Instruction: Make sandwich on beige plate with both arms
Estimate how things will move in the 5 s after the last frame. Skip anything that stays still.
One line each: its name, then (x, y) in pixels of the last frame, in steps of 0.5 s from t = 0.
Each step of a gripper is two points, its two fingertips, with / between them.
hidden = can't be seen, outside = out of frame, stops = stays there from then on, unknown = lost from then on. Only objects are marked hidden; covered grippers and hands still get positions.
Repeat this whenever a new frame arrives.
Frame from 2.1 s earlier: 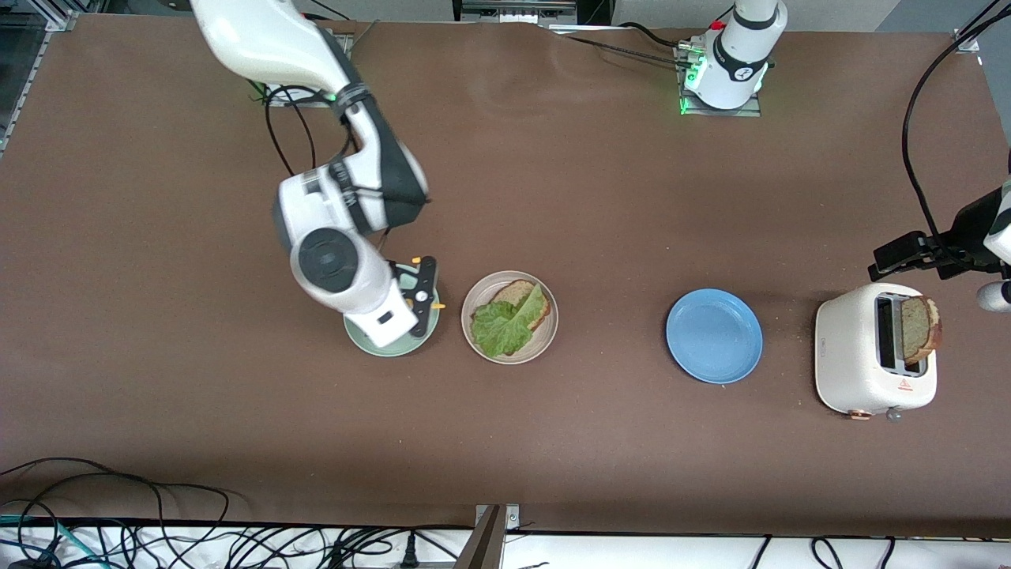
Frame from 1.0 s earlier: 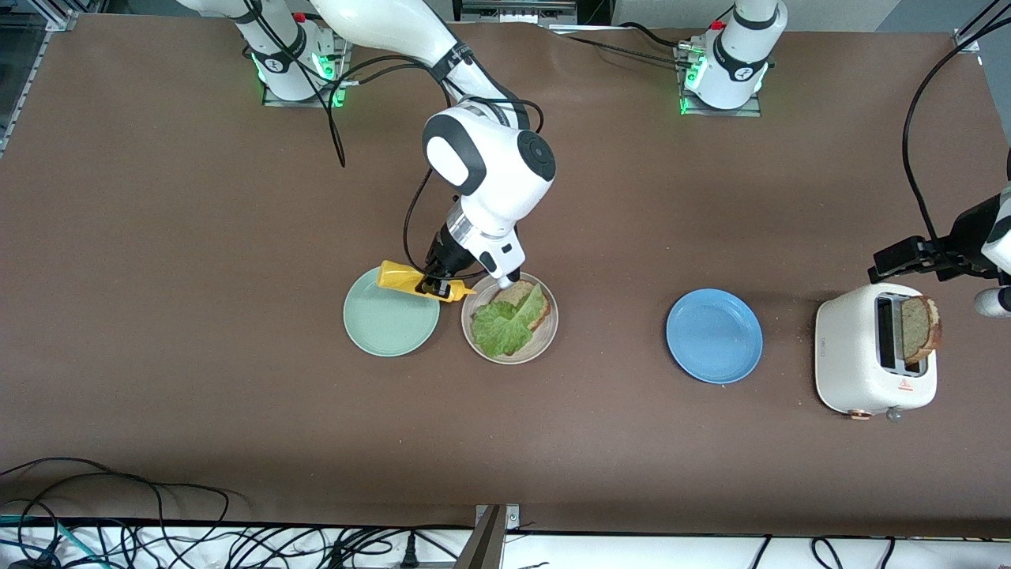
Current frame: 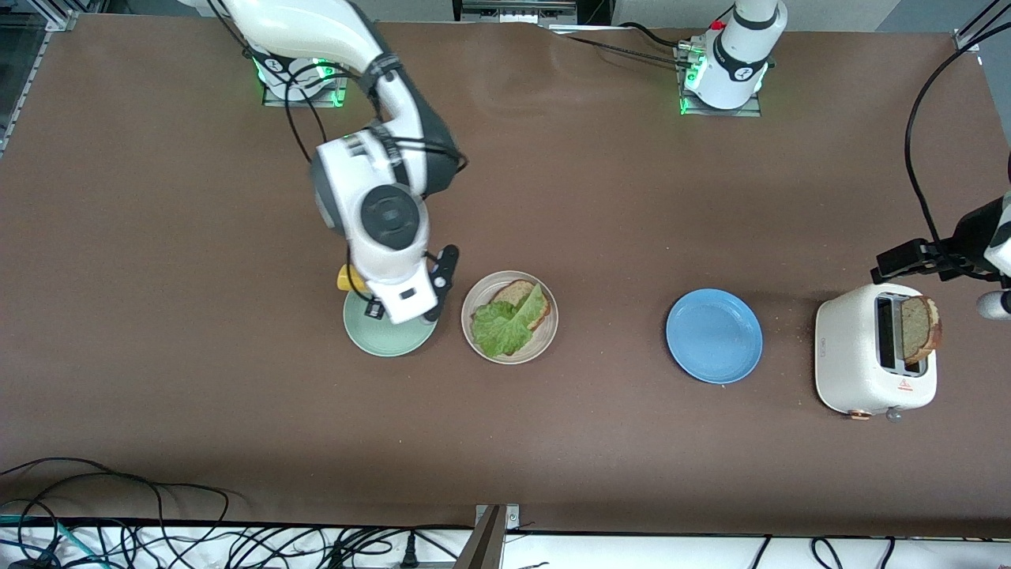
yellow mustard bottle: (376, 288) (350, 296) (308, 296) (292, 301) (292, 304) (298, 303) (305, 302) stops
bread slice: (919, 329) (919, 329) (919, 329) (919, 329) (925, 328) (936, 325) (946, 323) (890, 311) (769, 301) (617, 296) (541, 324)
robot's left gripper: (877, 277)/(939, 274) (944, 273)/(1007, 276) (930, 310)/(989, 316) (902, 328)/(953, 334) (905, 328)/(950, 333) (920, 331)/(929, 332) (955, 323)/(964, 324) (940, 299)/(946, 300) (780, 287)/(784, 287) (633, 295)/(637, 294) (557, 324)/(561, 322)
robot's right gripper: (384, 294)/(384, 292) (356, 299)/(356, 297) (313, 294)/(313, 291) (302, 304)/(302, 302) (304, 310)/(303, 308) (316, 309)/(316, 307) (316, 315)/(312, 295) (286, 332)/(281, 289) (227, 326)/(221, 280) (190, 318)/(184, 270) (171, 296)/(172, 257)

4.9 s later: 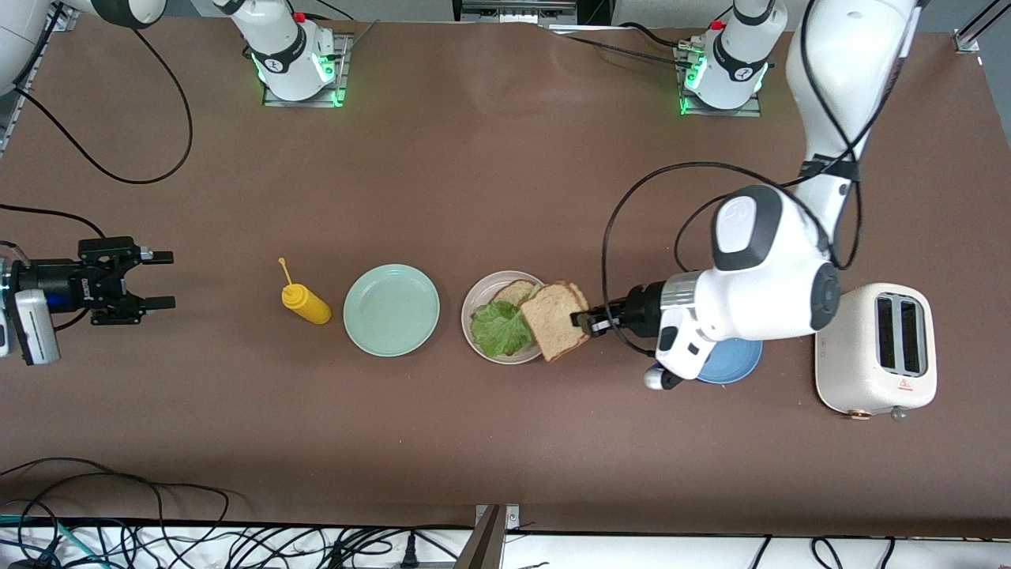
bread slice: (554, 319) (507, 332) (493, 327) (498, 325) stops
robot's left gripper: (572, 317)/(576, 316) (515, 327)/(519, 325) (504, 325)/(508, 323) (507, 319)/(515, 315) (506, 315)/(537, 299) (526, 305)/(561, 290) (617, 292)/(663, 279) (739, 292)/(795, 277) (856, 268)/(918, 260) (870, 259)/(931, 254) (874, 271)/(936, 266)
robot's right gripper: (177, 300)/(176, 259) (139, 278)/(157, 243) (93, 221)/(141, 201) (99, 196)/(159, 191) (84, 192)/(144, 191) (80, 194)/(140, 196) (76, 202)/(135, 205) stops

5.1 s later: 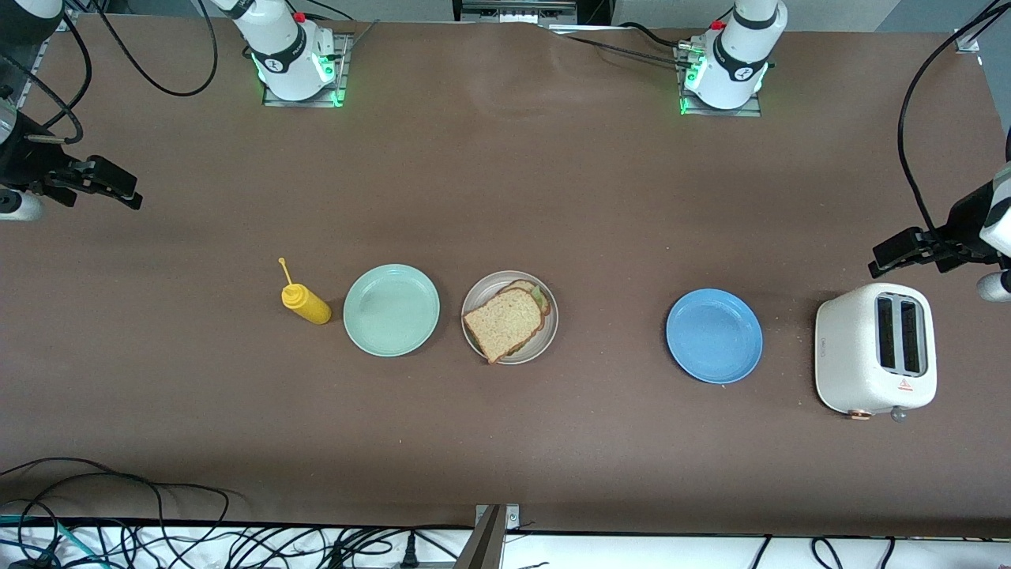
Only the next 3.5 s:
robot's left gripper: (874, 271)/(936, 266) (871, 271)/(933, 266) (870, 271)/(932, 266) (869, 270)/(931, 266) (868, 270)/(930, 266) (857, 270)/(919, 266) (830, 268)/(892, 267) (842, 267)/(906, 266)

